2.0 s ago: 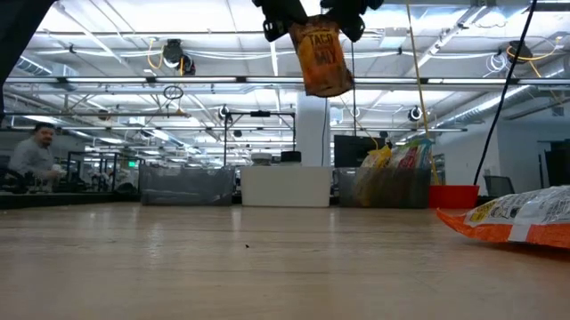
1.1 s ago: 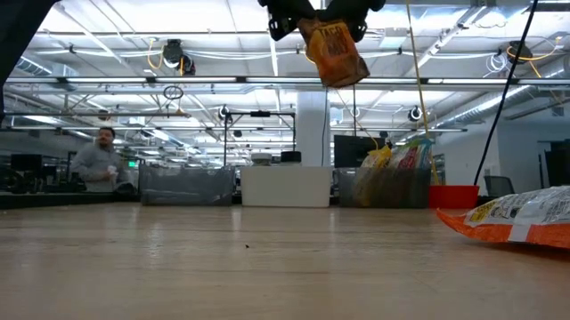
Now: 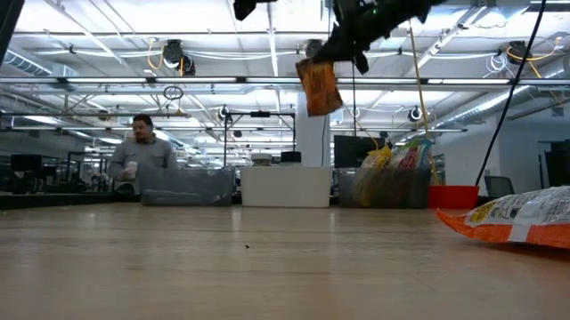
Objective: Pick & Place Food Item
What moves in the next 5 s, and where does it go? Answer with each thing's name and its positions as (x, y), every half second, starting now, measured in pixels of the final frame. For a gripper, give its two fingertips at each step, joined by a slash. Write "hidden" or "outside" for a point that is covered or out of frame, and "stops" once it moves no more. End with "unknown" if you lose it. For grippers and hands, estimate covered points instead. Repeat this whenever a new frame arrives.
orange taco mix packet: (319, 86) (321, 120) (314, 143) (315, 153) (315, 161) (318, 169) stops
robot's left gripper: (278, 0)/outside outside outside outside outside outside outside outside outside outside outside
robot's right gripper: (313, 59)/(313, 59) (319, 94)/(319, 94) (316, 115)/(316, 115) (310, 132)/(310, 132) (318, 141)/(318, 141) (321, 147)/(321, 147) (312, 156)/(312, 156) (309, 157)/(310, 157) (306, 144)/(314, 145) (331, 73)/(340, 76) (366, 75)/(372, 90)

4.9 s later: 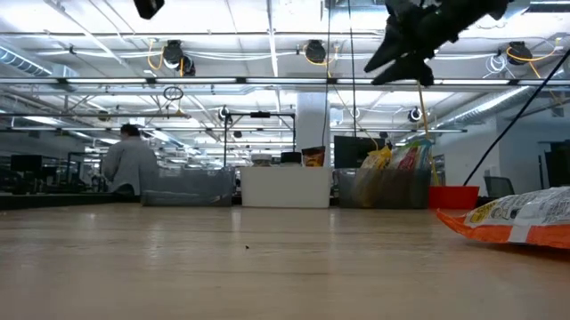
robot's left gripper: outside (203, 3)/outside (232, 66)/(235, 40) (240, 70)/(244, 44) outside (310, 10)/outside (363, 9)/outside (367, 17)/outside (366, 30)/outside stops
robot's right gripper: (364, 70)/(370, 82) (360, 35)/(359, 61) (380, 3)/(374, 35) outside/(568, 87) outside outside (560, 205)/(563, 232) (566, 217)/(563, 238) (557, 226)/(553, 241) outside/(568, 265) (560, 252)/(560, 253)

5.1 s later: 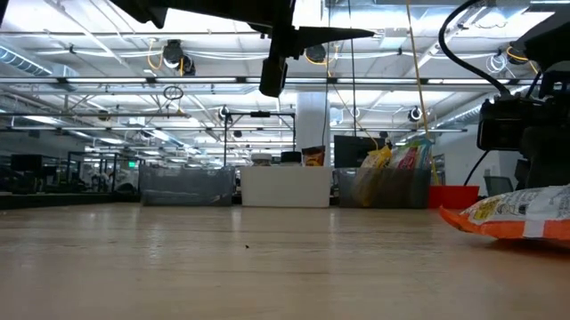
orange Maruchan ramen packet: (532, 213) (516, 214) (501, 215) (494, 215) (494, 215) (494, 215) (494, 215) (494, 215) (494, 215) (482, 204) (433, 167)
robot's left gripper: (367, 29)/outside (367, 29)/outside (370, 21)/outside (371, 18)/outside (370, 11)/outside (368, 22)/outside (367, 31)/outside (367, 33)/outside (367, 33)/outside (368, 30)/outside (370, 14)/outside
robot's right gripper: (549, 243)/(549, 243) (456, 148)/(456, 148) (427, 106)/(427, 106) (468, 119)/(463, 140) (477, 136)/(488, 176) (511, 182)/(527, 215) (496, 195)/(515, 225) (485, 199)/(505, 231) (490, 210)/(495, 218) (452, 177)/(452, 177) (415, 106)/(415, 106)

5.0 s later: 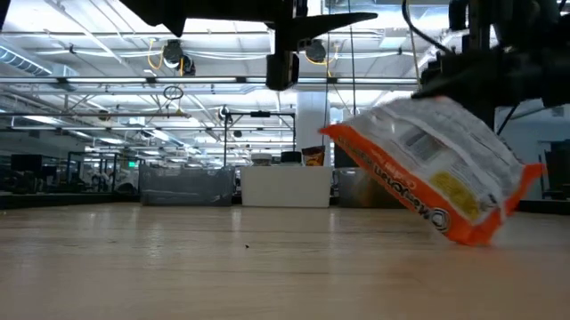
orange Maruchan ramen packet: (433, 167) (381, 85) (342, 20) (346, 15) (350, 9) (351, 8) (351, 7) (351, 7) (351, 5) (349, 6) (343, 9)
robot's left gripper: (370, 14)/outside (316, 2)/outside outside outside (281, 2)/outside outside outside outside outside outside outside
robot's right gripper: (415, 106)/(415, 106) (382, 22)/(382, 22) outside outside outside outside outside outside outside outside outside

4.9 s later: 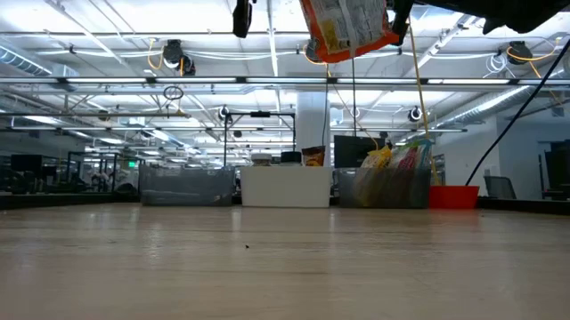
orange Maruchan ramen packet: (346, 9) (327, 11) (295, 12) (256, 32) (249, 38) (249, 38) (250, 34) (249, 29) (252, 32) (273, 50) (293, 68)
robot's left gripper: outside outside outside outside outside outside outside outside outside outside (246, 8)/outside
robot's right gripper: outside outside outside outside outside/(265, 12) outside/(265, 10) outside/(264, 0) outside outside (259, 2)/(259, 2) (289, 39)/(289, 39)

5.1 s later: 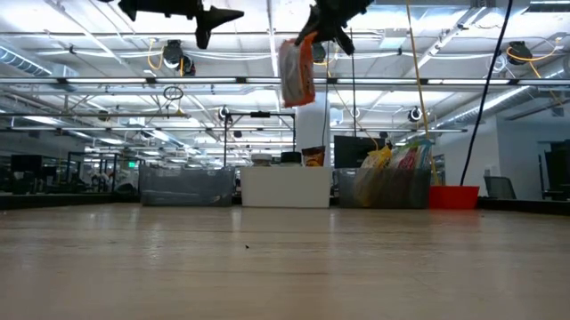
orange Maruchan ramen packet: (297, 71) (321, 92) (330, 113) (350, 122) (353, 131) (351, 138) (349, 146) (349, 146) (351, 158) (354, 166) (357, 170)
robot's left gripper: (245, 13)/outside (235, 33)/(235, 18) (222, 47)/(223, 34) (218, 46)/(219, 34) (218, 45)/(219, 32) (218, 44)/(219, 31) (218, 44)/(219, 31) (218, 44)/(219, 31) (218, 44)/(219, 31) (218, 44)/(219, 31) (225, 37)/(224, 23)
robot's right gripper: (295, 44)/(295, 44) (319, 67)/(319, 67) (333, 90)/(333, 90) (342, 102)/(342, 102) (345, 108)/(345, 108) (347, 113)/(347, 113) (353, 124)/(353, 124) (352, 122)/(352, 122) (355, 133)/(355, 133) (361, 145)/(361, 145) (364, 153)/(364, 153)

